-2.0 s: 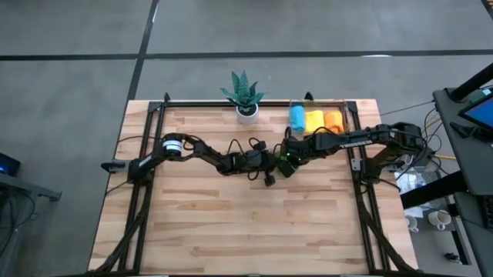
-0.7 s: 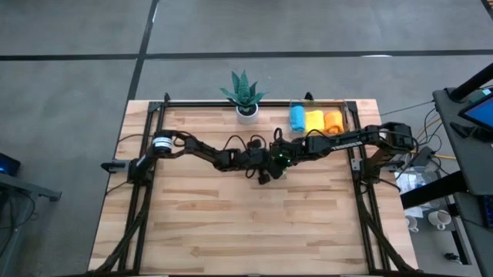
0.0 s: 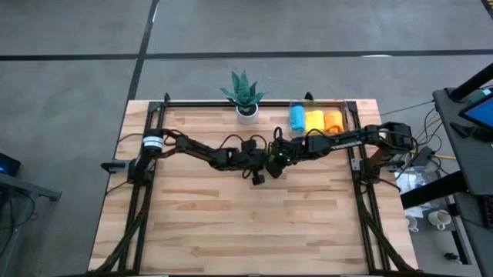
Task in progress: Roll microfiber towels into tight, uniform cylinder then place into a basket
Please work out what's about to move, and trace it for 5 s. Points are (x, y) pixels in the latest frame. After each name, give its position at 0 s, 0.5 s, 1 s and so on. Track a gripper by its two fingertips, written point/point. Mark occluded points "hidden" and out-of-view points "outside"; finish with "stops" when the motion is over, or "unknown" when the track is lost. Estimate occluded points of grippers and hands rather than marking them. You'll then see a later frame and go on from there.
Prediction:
robot's left gripper: (268, 161)/(268, 161) (261, 157)/(261, 157) (264, 155)/(264, 155) (266, 149)/(266, 149) (258, 145)/(258, 145) (266, 154)/(266, 154) (270, 151)/(270, 151) (270, 152)/(270, 152) (274, 158)/(274, 158) (266, 159)/(266, 159) (263, 161)/(263, 161)

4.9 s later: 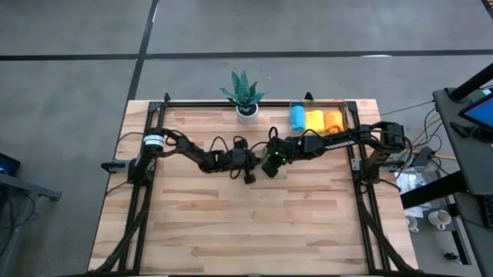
robot's left gripper: (261, 160)/(261, 160) (269, 163)/(269, 163) (262, 165)/(262, 165) (259, 151)/(259, 151) (269, 146)/(269, 146) (271, 151)/(271, 151) (265, 154)/(265, 154) (265, 154)/(265, 154) (265, 154)/(265, 154) (265, 153)/(265, 153) (263, 150)/(263, 150)
robot's right gripper: (269, 159)/(269, 159) (269, 159)/(269, 159) (268, 159)/(268, 159) (266, 161)/(270, 157) (266, 163)/(271, 156) (267, 164)/(272, 157) (267, 164)/(272, 157) (274, 155)/(281, 150) (266, 158)/(273, 154) (266, 165)/(272, 162) (278, 157)/(285, 153)

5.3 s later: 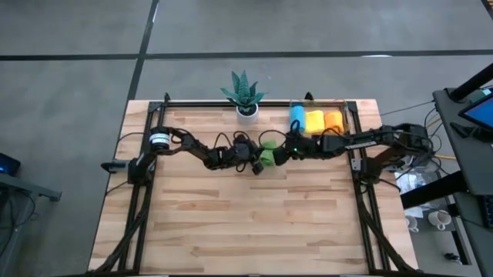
green microfiber towel: (268, 153) (267, 153) (268, 153) (273, 152) (293, 133) (312, 116) stops
robot's left gripper: (263, 151)/(263, 151) (263, 152)/(263, 152) (263, 151)/(263, 151) (260, 146)/(260, 146) (248, 140)/(248, 140) stops
robot's right gripper: (276, 153)/(283, 150) (269, 157)/(276, 155) (265, 156)/(271, 154) (272, 155)/(273, 154) (288, 141)/(289, 141) (321, 115)/(322, 115) (312, 118)/(312, 118) (310, 118)/(316, 115) (313, 108)/(323, 104) (310, 107)/(310, 107) (311, 106)/(311, 106)

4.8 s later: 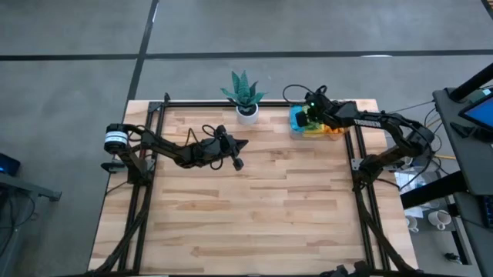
robot's left gripper: (248, 141)/(248, 141) (235, 135)/(235, 135) (205, 145)/(205, 145) (196, 147)/(196, 147) (198, 149)/(198, 149) (200, 153)/(200, 153) (201, 148)/(201, 148) (197, 151)/(197, 151) (196, 150)/(196, 150) (196, 150)/(196, 150) (197, 165)/(197, 165)
robot's right gripper: (310, 112)/(310, 112) (310, 109)/(310, 109) (311, 139)/(311, 139) (310, 151)/(310, 151) (310, 168)/(310, 168) (308, 167)/(308, 167) (307, 168)/(307, 168) (313, 162)/(313, 162) stops

